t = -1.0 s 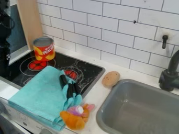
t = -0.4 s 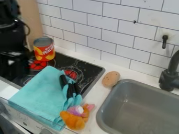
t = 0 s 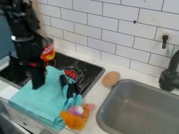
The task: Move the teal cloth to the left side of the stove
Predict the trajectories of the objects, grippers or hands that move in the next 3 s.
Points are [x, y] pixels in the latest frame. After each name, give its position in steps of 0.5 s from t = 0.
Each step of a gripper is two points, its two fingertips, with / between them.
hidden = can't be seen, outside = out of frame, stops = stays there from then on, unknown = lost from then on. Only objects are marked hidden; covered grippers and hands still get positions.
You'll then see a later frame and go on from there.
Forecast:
teal cloth with black patches: [47, 97] [47, 97] [42, 95] [30, 91] [18, 88] [14, 85] [12, 83]
black robot gripper: [17, 80]/[37, 88] [28, 96]/[43, 105] [24, 103]/[37, 112] [12, 101]/[22, 108] [1, 99]/[6, 104] [0, 93]/[1, 97] [0, 85]/[1, 90]

